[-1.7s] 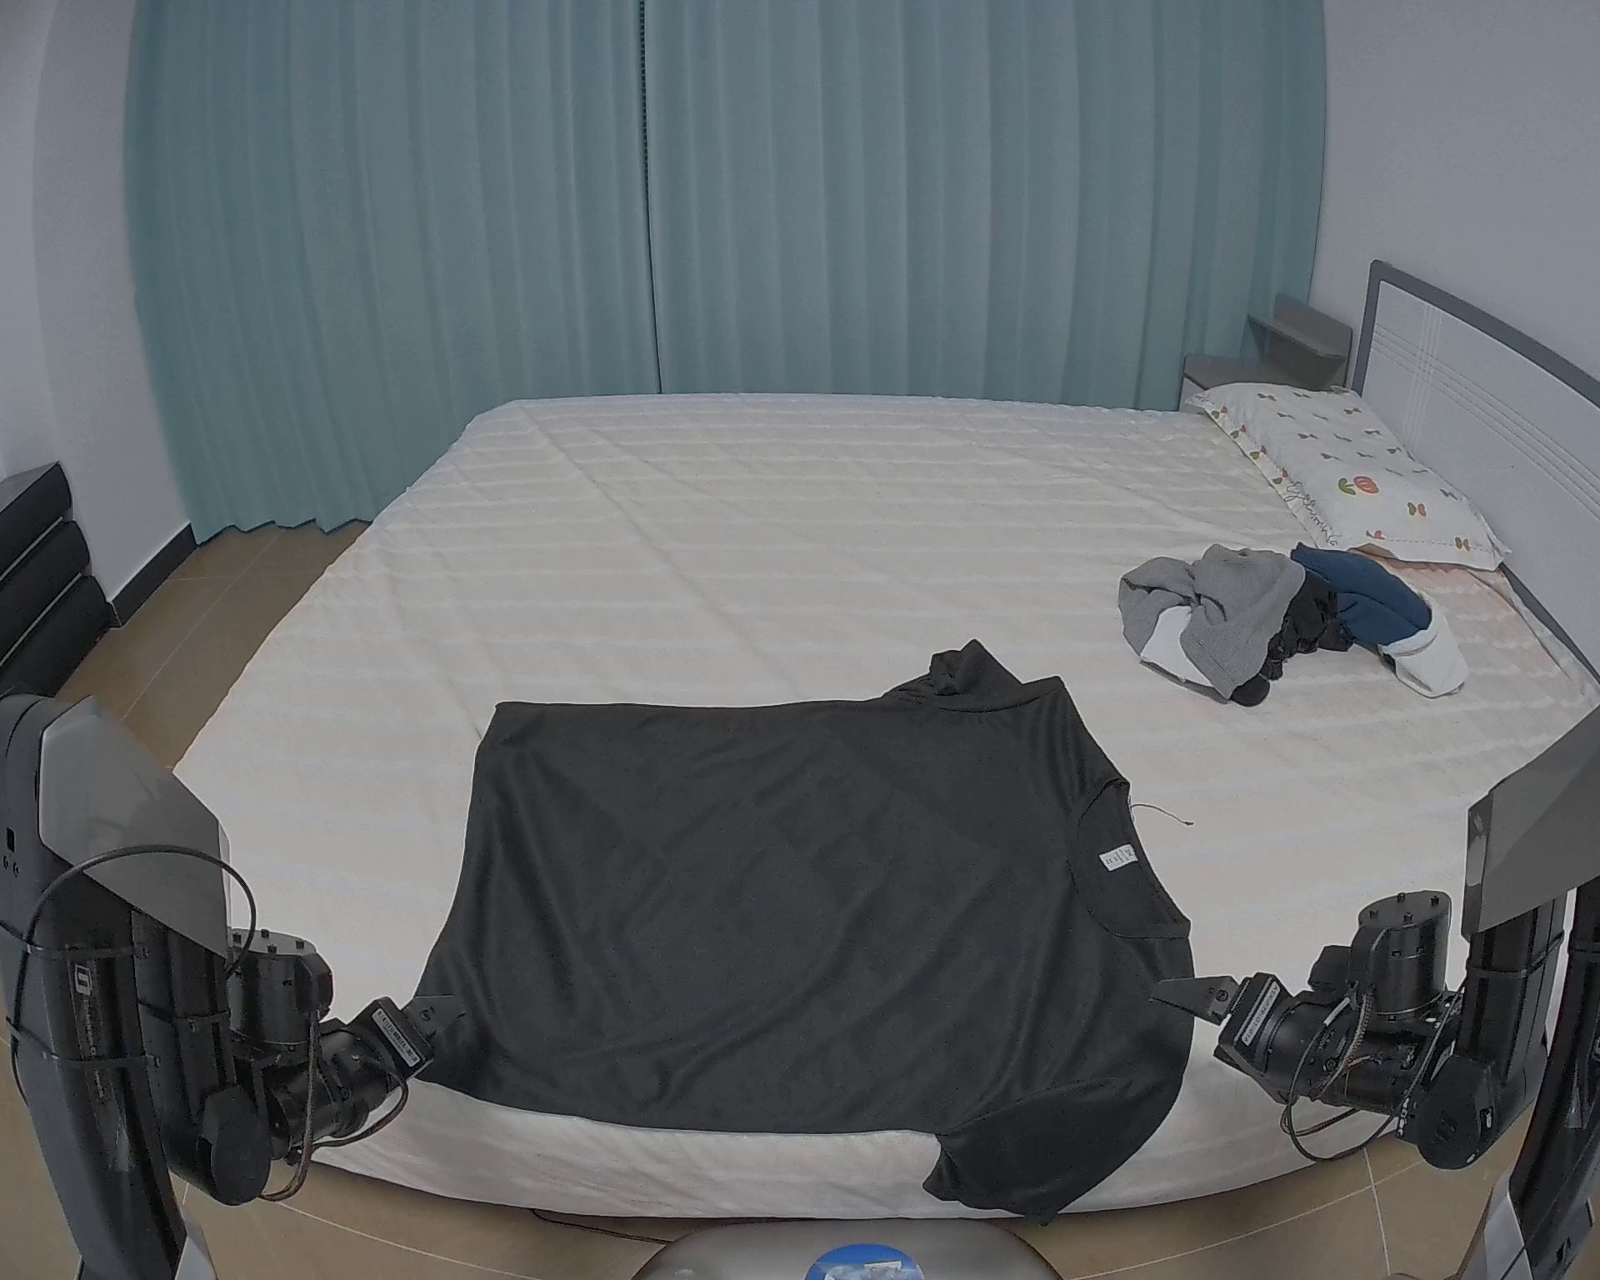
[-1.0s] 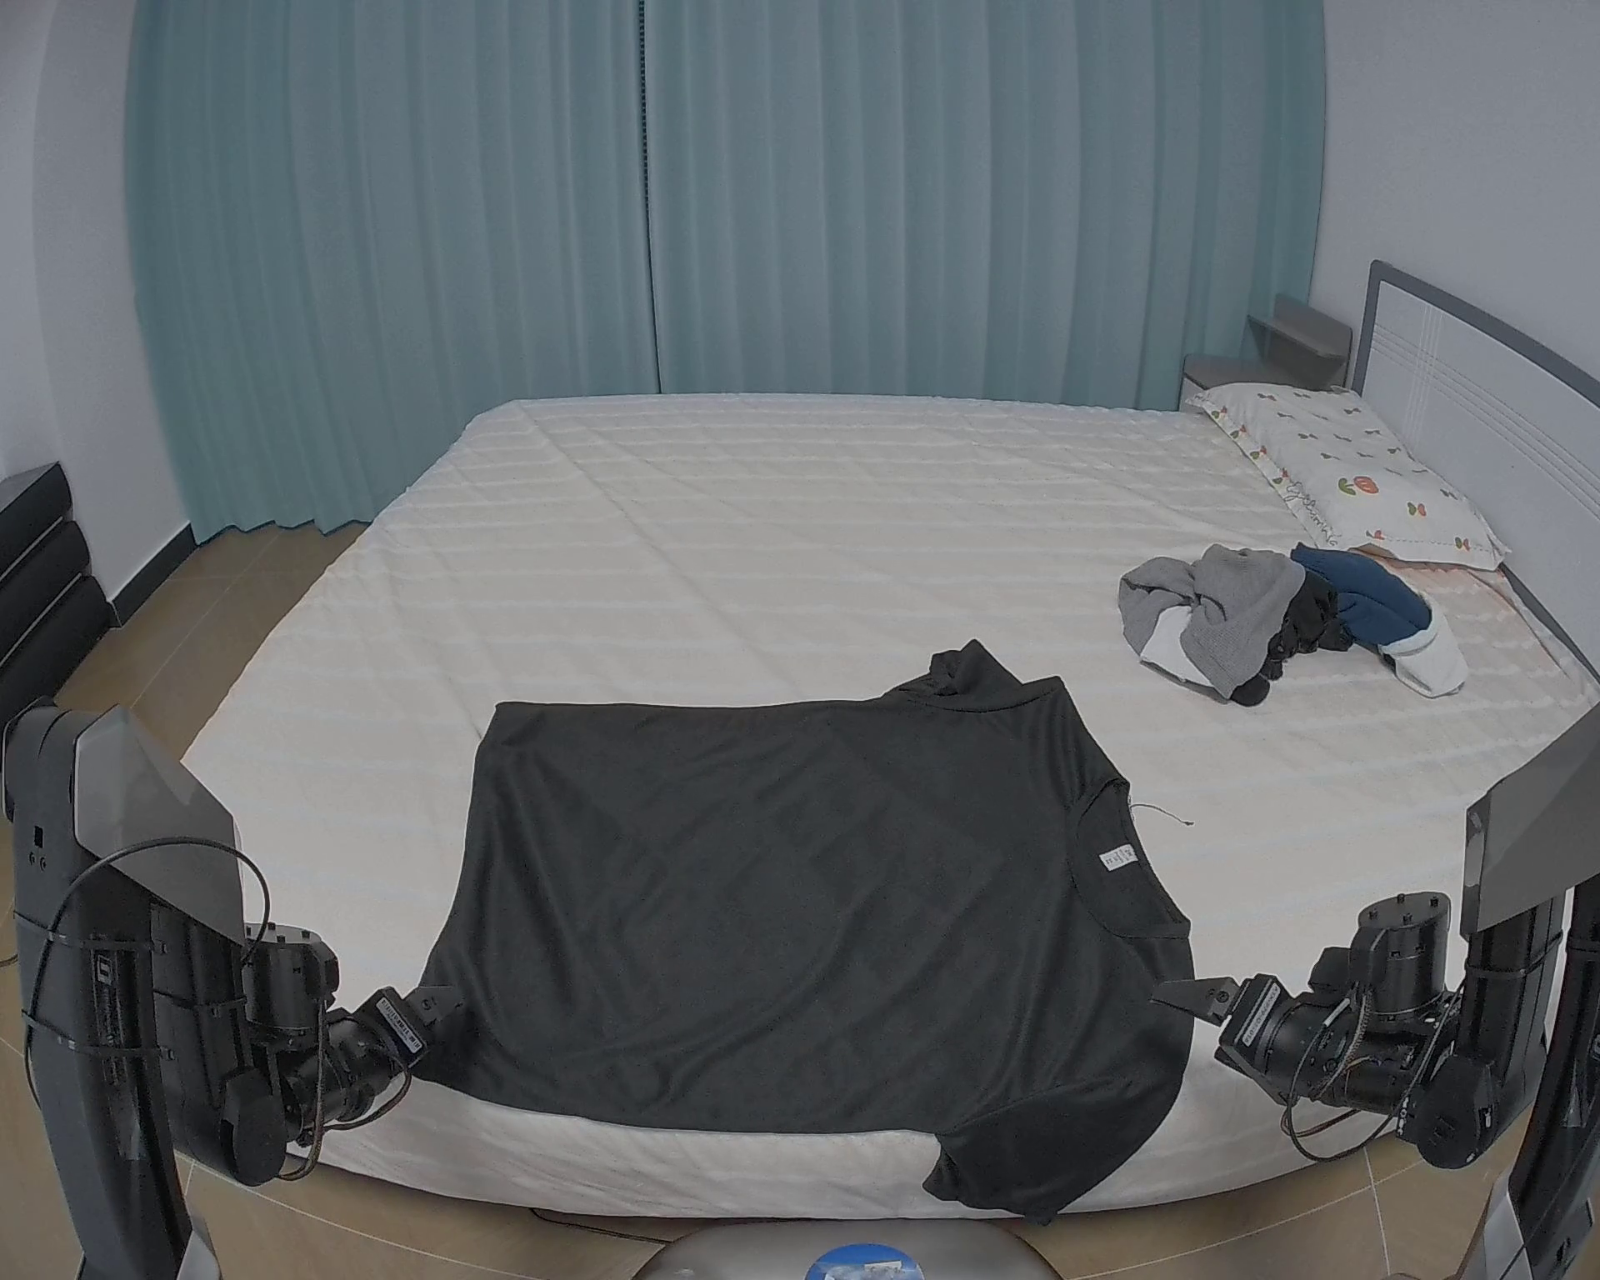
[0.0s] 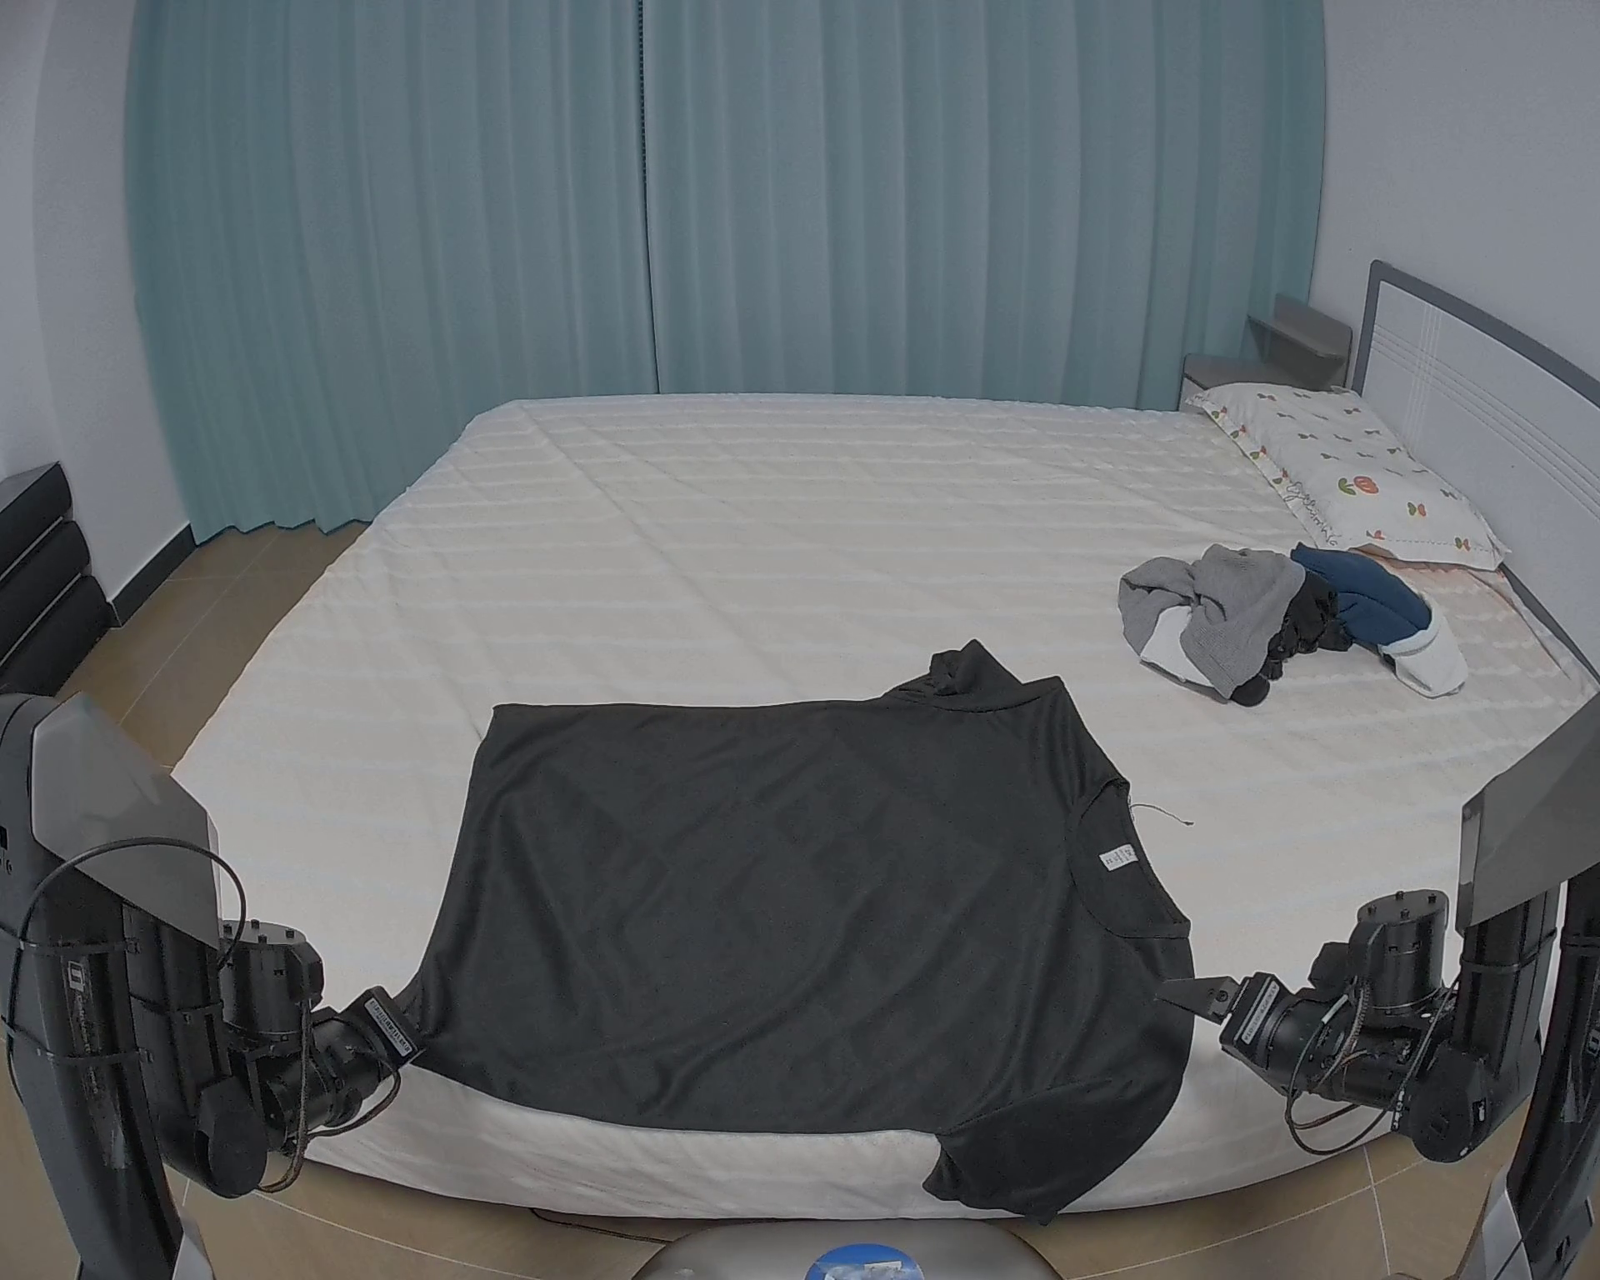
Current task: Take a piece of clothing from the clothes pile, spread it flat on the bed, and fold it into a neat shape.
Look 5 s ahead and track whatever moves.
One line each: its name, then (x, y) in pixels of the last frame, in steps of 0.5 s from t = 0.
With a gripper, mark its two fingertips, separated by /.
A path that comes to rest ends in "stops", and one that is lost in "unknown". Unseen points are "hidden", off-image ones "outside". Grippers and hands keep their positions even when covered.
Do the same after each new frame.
black T-shirt: (820, 922) (820, 918) (820, 914) (818, 905) (816, 904) (815, 905) (815, 905) (816, 905) (820, 911) (821, 931) (825, 958)
robot's left gripper: (405, 1029)/(410, 1025) (409, 1040)/(414, 1036) (404, 1038)/(409, 1034) (405, 1039)/(410, 1034) (408, 1048)/(413, 1043) (409, 1050)/(413, 1046) (408, 1050)/(413, 1045) (408, 1049)/(413, 1045) (396, 1044)/(401, 1040) (385, 1085)/(391, 1082) (377, 1123)/(384, 1120)
robot's right gripper: (1166, 979)/(1228, 1033) (1125, 972)/(1189, 1021) (1170, 948)/(1173, 951) (1162, 878)/(1165, 880) (1139, 861)/(1202, 909) (1142, 997)/(1205, 1023) (1098, 1031)/(1166, 1048) (1154, 1045)/(1158, 1046) (1209, 1055)/(1213, 1055) (1230, 1110)/(1234, 1110) (1259, 1128)/(1264, 1129)

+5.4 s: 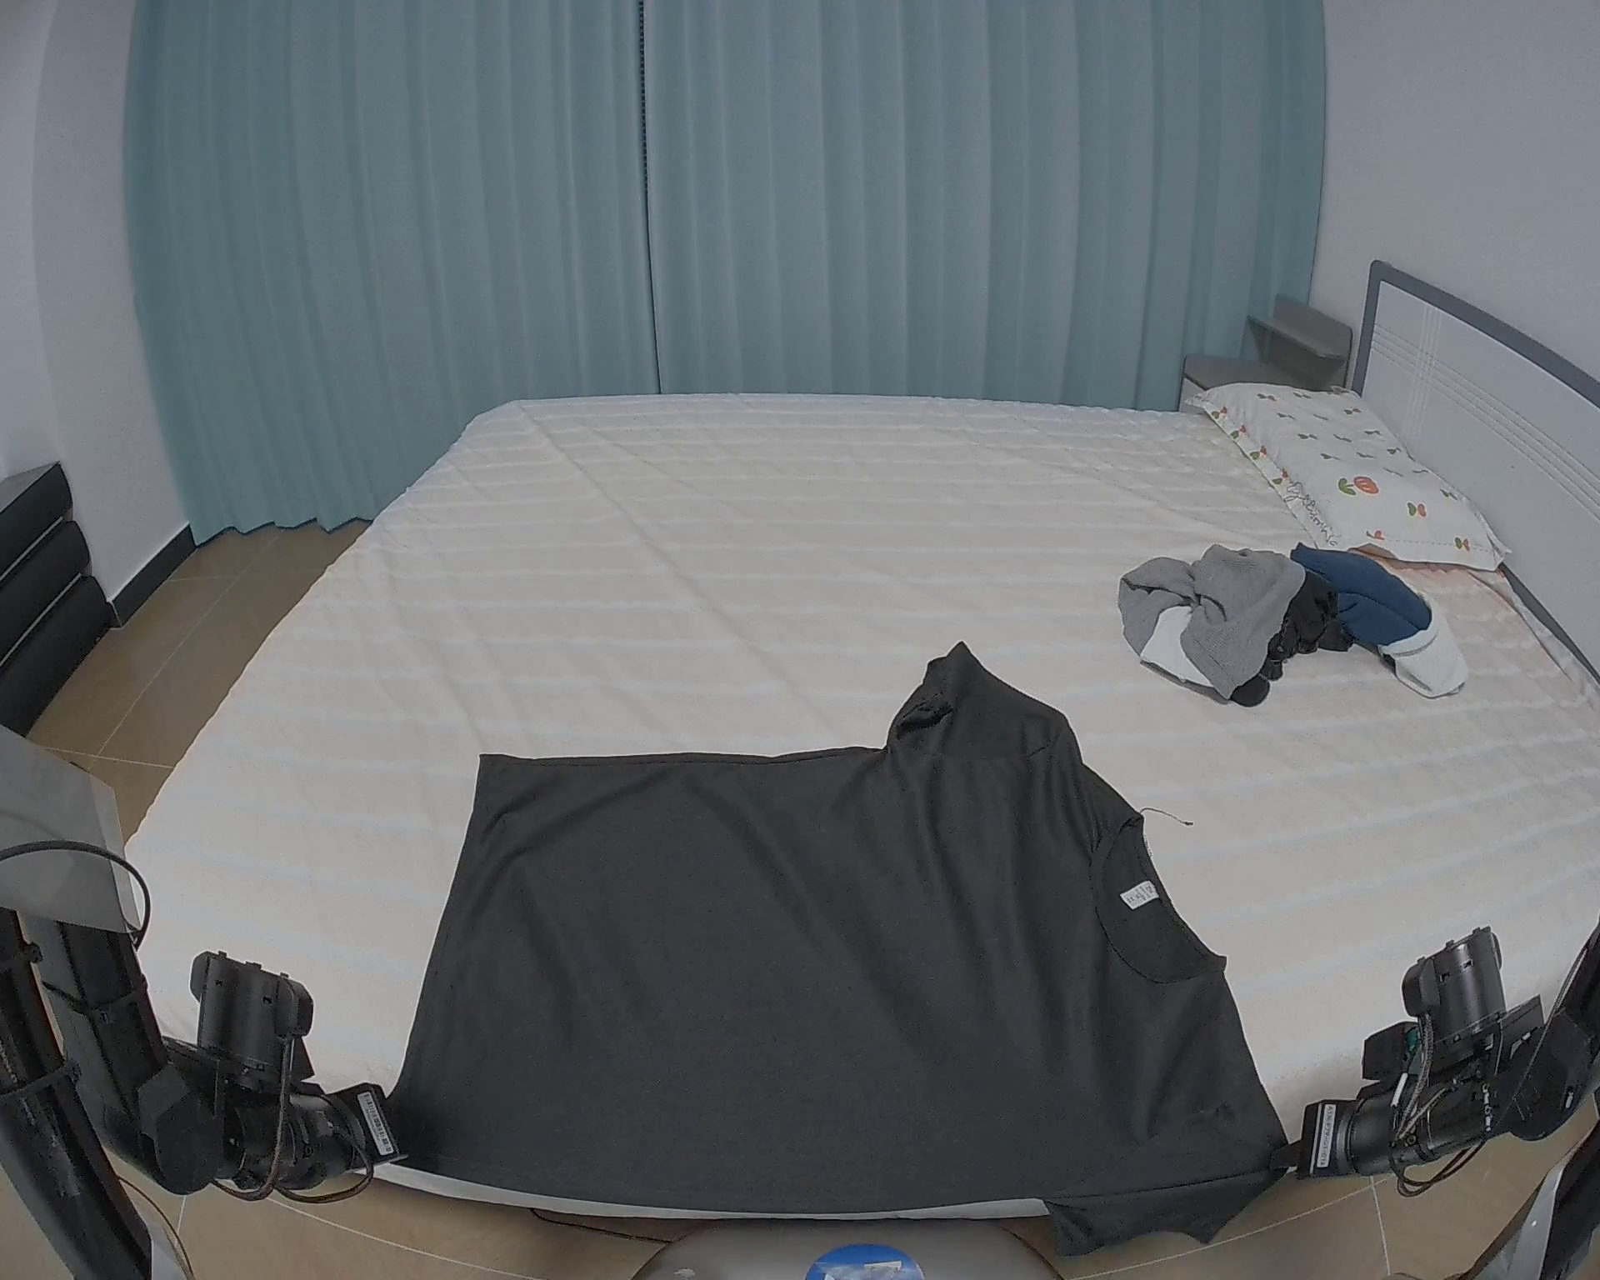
black T-shirt: (832, 980) (836, 998) (836, 968) (835, 935) stops
robot's left gripper: (381, 1140)/(388, 1138) (376, 1184)/(384, 1183) (382, 1113)/(389, 1112) (387, 1014)/(393, 1012) (378, 987)/(385, 985) (373, 1003)/(380, 1000) (398, 980)/(405, 977) (427, 974)/(433, 971) (431, 983)/(464, 965) (396, 987)/(478, 931) (393, 972)/(470, 907)
robot's right gripper: (1281, 1147)/(1286, 1147) (1294, 1151)/(1298, 1151) (1297, 1072)/(1301, 1072) (1281, 985)/(1286, 985) (1269, 981)/(1273, 982) (1279, 993)/(1283, 993) (1248, 949)/(1253, 949) (1212, 934)/(1216, 935) (1185, 931)/(1200, 936) (1155, 888)/(1226, 931) (1187, 865)/(1230, 948)

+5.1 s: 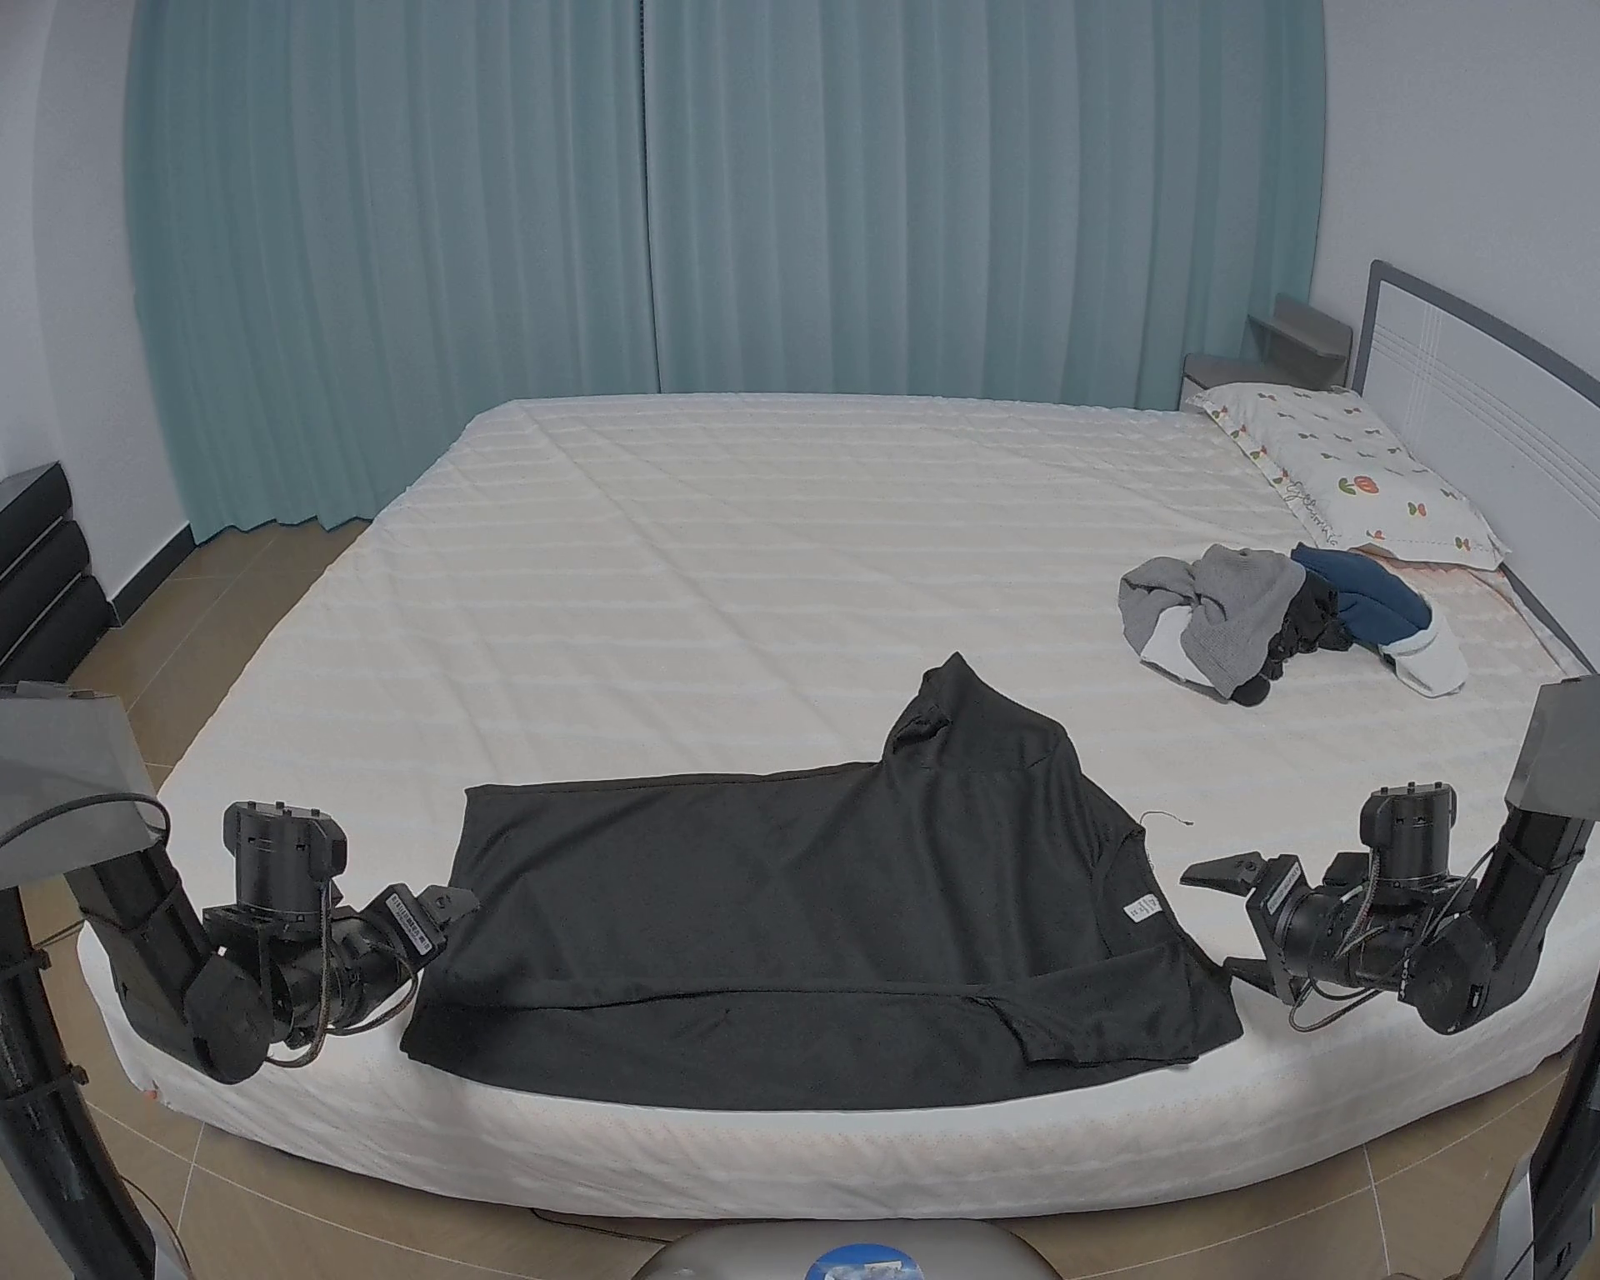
robot's left gripper: (397, 972)/(475, 906) (473, 1024)/(563, 966) (494, 998)/(578, 934) (449, 944)/(512, 862) (405, 933)/(478, 863) (437, 942)/(518, 884) (468, 927)/(473, 924) (453, 933)/(458, 929) stops
robot's right gripper: (1192, 866)/(1230, 951) (1197, 869)/(1229, 954) (1191, 889)/(1224, 973) (1190, 894)/(1223, 977) (1187, 896)/(1221, 979) (1186, 894)/(1218, 974) (1177, 886)/(1219, 957) (1137, 879)/(1201, 932) (1130, 875)/(1197, 921) (1150, 914)/(1169, 925) (1163, 902)/(1167, 904)

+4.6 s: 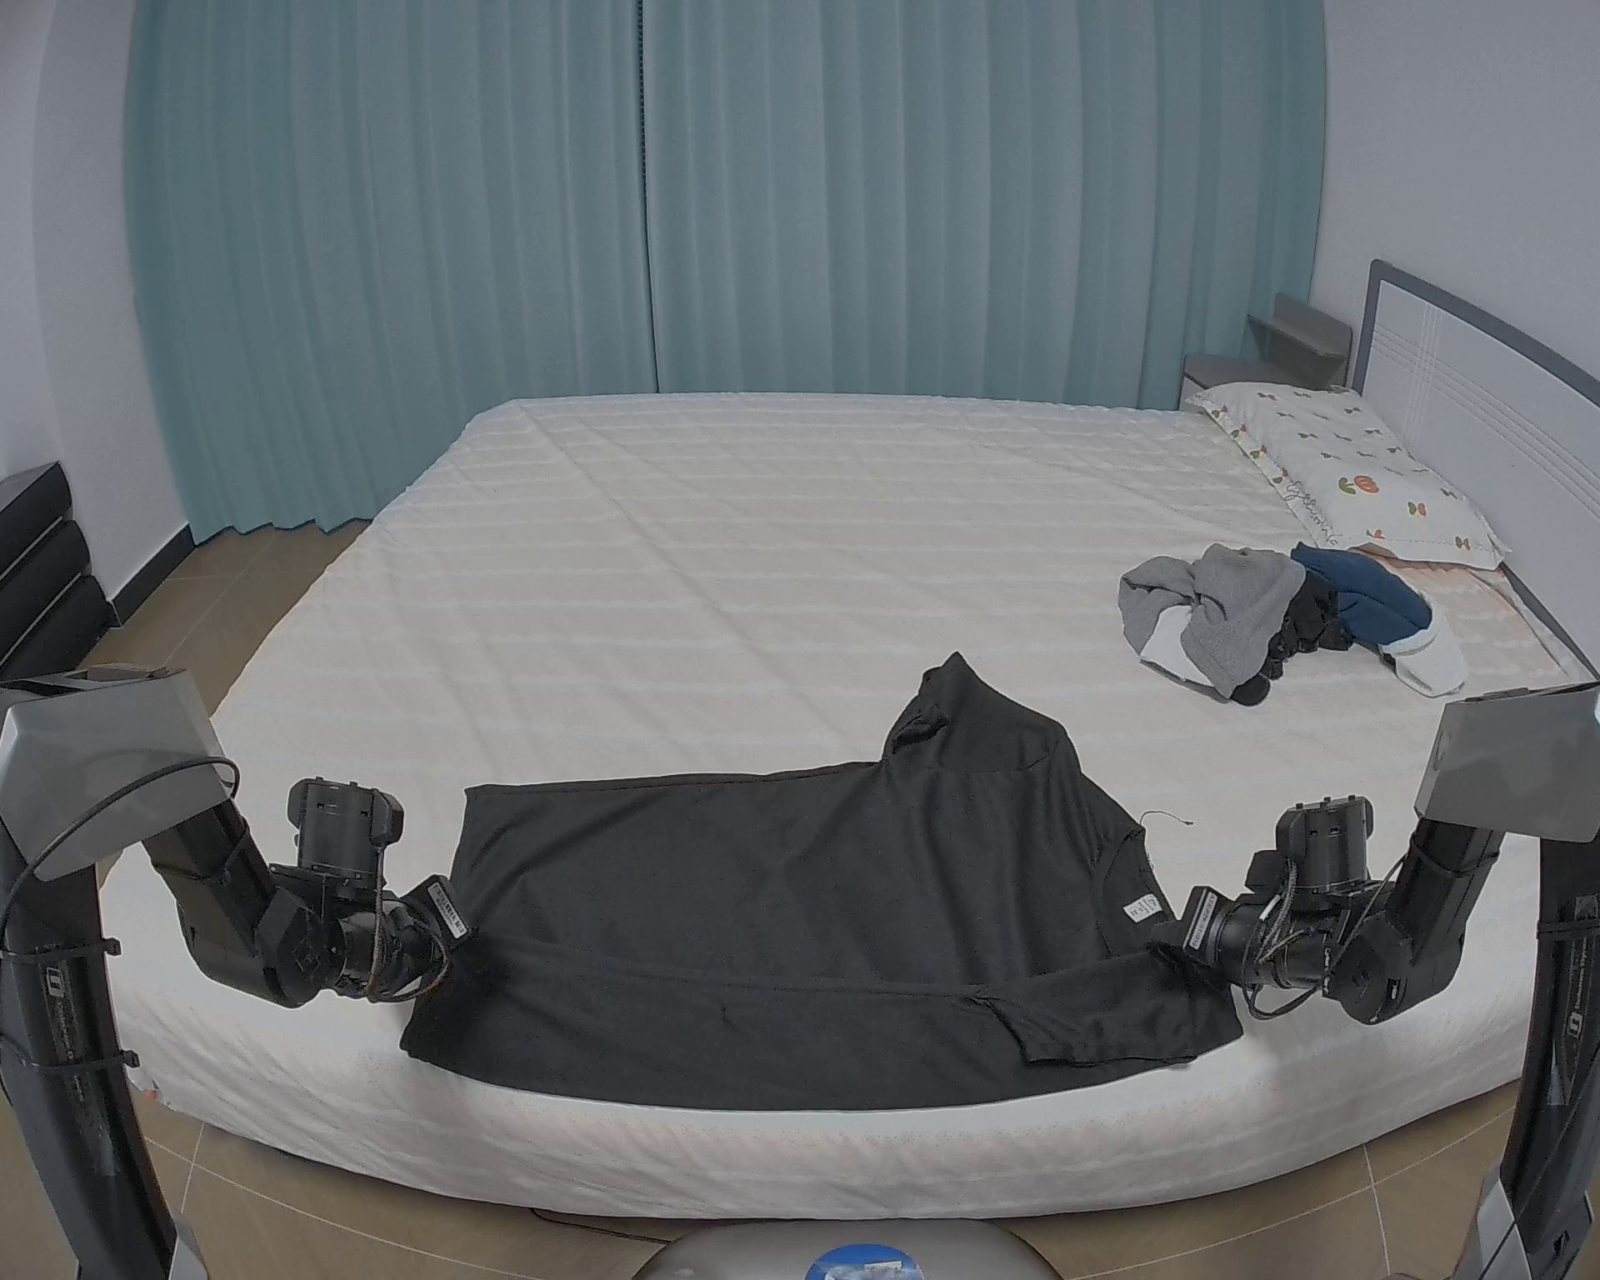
robot's left gripper: (450, 939)/(455, 936) (448, 940)/(452, 937) (444, 941)/(448, 938) (443, 941)/(448, 938) (443, 942)/(448, 939) (442, 945)/(446, 941) (441, 946)/(446, 943) (434, 946)/(439, 943) (425, 947)/(433, 942) (379, 951)/(456, 889) (366, 937)/(439, 869)
robot's right gripper: (1157, 923)/(1162, 926) (1165, 894)/(1169, 897) (1124, 886)/(1186, 926) (1139, 917)/(1159, 928) (1165, 915)/(1168, 917) (1133, 888)/(1195, 926) (1143, 919)/(1163, 930) (1169, 915)/(1173, 916) (1164, 906)/(1183, 916) (1186, 862)/(1236, 922) (1231, 846)/(1258, 927)

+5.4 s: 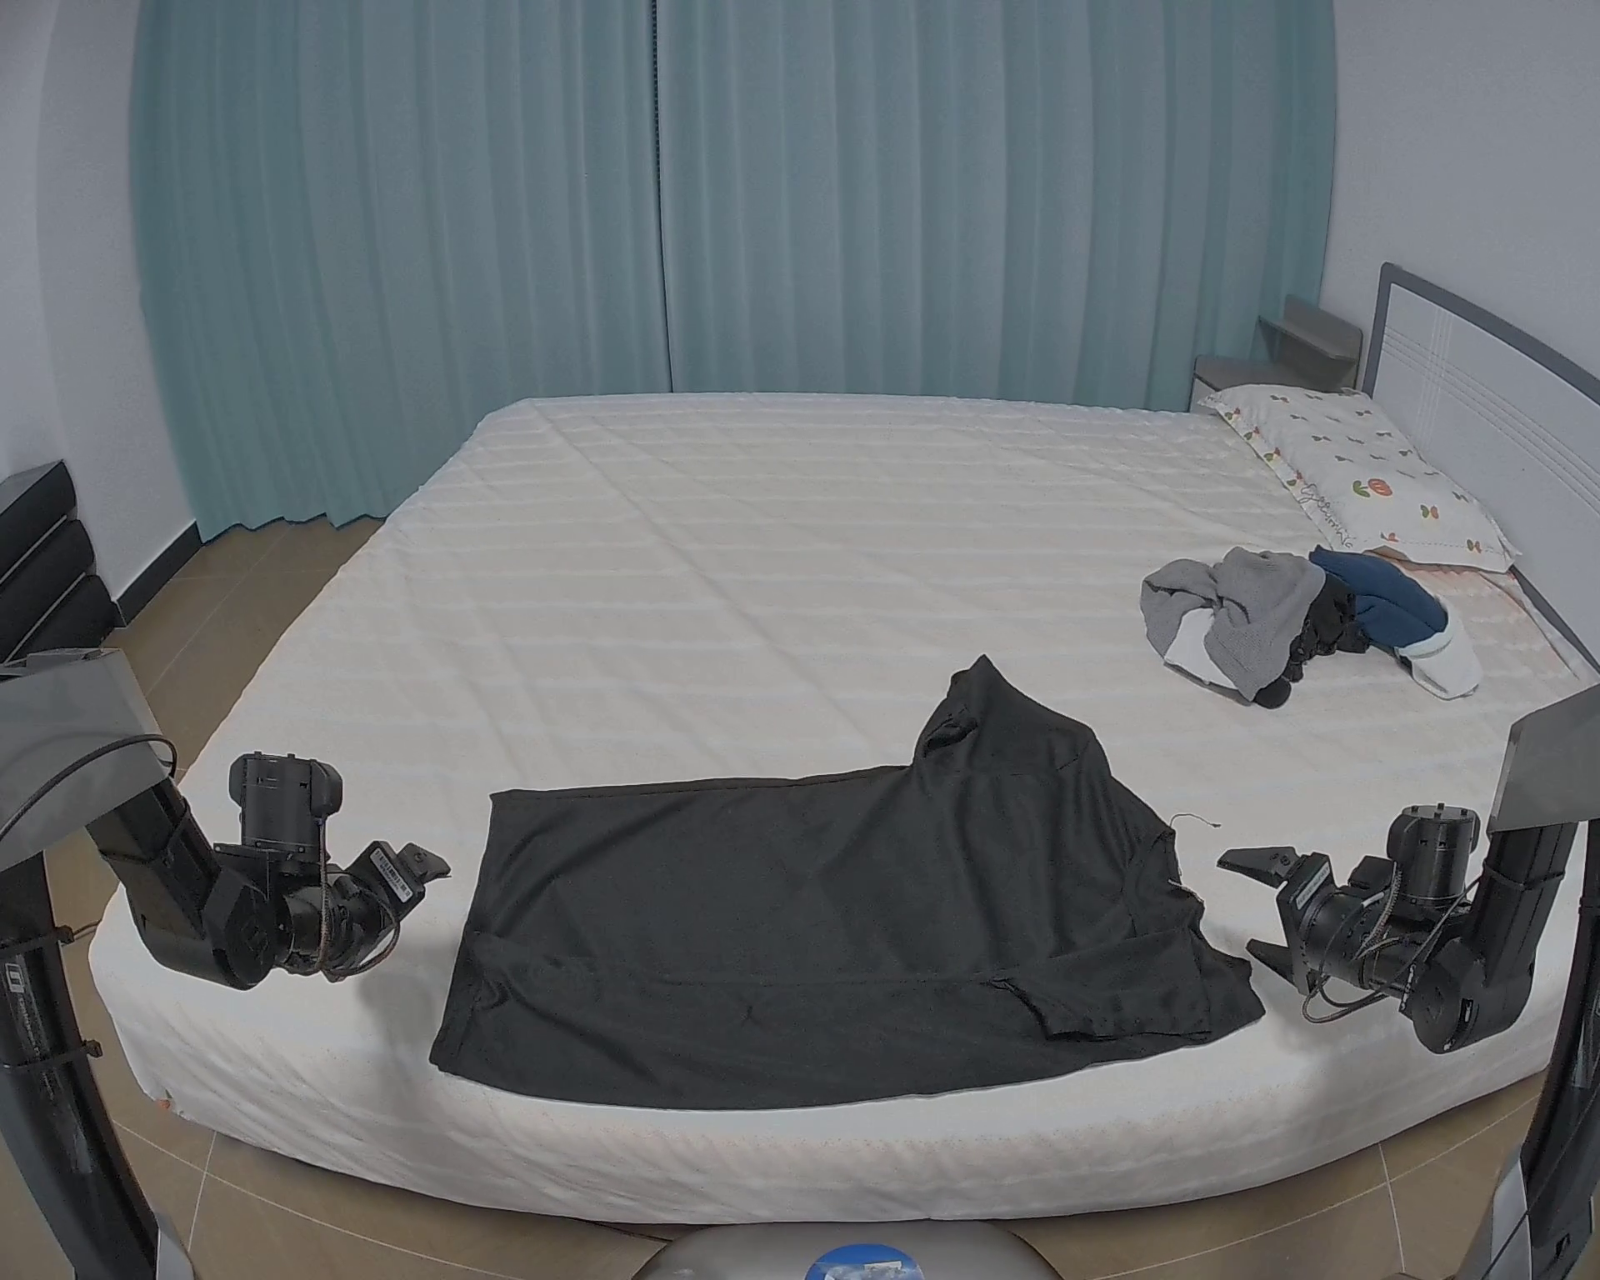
black T-shirt: (850, 922) (853, 944) (856, 965) (857, 978) (857, 978) (854, 976) (847, 974) (843, 973) (843, 973) (841, 969) (836, 950)
robot's left gripper: (375, 942)/(446, 872) (408, 925)/(478, 852) (438, 852)/(509, 779) (468, 856)/(543, 805) (478, 854)/(548, 804) (490, 822)/(495, 818) (467, 809)/(471, 805) (446, 808)/(450, 804) (446, 811)/(451, 807) (449, 807)/(454, 802) (458, 768)/(463, 764)
robot's right gripper: (1230, 850)/(1256, 933) (1227, 848)/(1253, 930) (1223, 855)/(1249, 937) (1218, 859)/(1245, 940) (1216, 860)/(1243, 941) (1208, 824)/(1243, 898) (1152, 749)/(1209, 807) (1083, 727)/(1150, 773) (1048, 730)/(1098, 759) (1085, 747)/(1089, 750) (1123, 699)/(1126, 702)

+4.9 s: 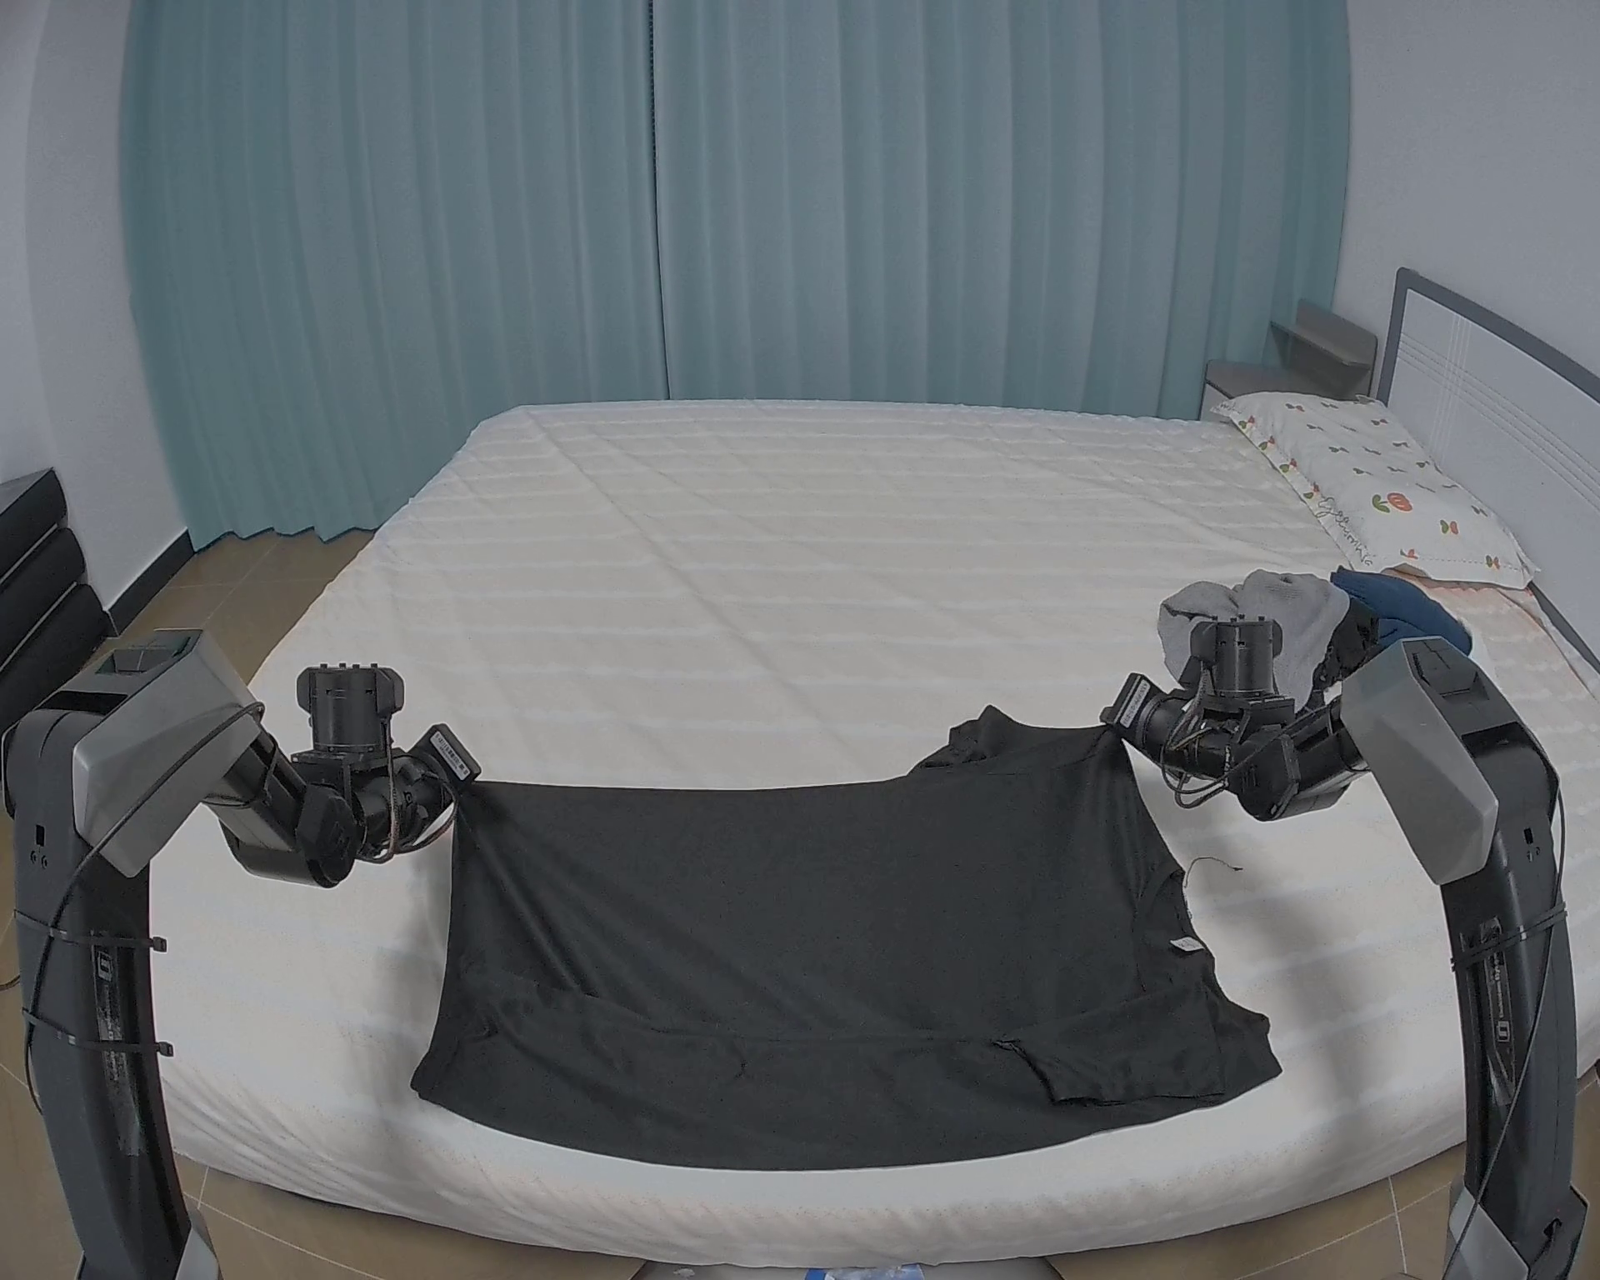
robot's right gripper: (1115, 704)/(1118, 707) (1143, 702)/(1146, 705) (1174, 691)/(1177, 694) (1135, 717)/(1152, 732) (1032, 720)/(1100, 756) (1046, 748)/(1067, 759) (1094, 719)/(1097, 721) (1140, 703)/(1143, 705) (1156, 714)/(1159, 716) (1171, 710)/(1174, 713) (1174, 771)/(1178, 774)

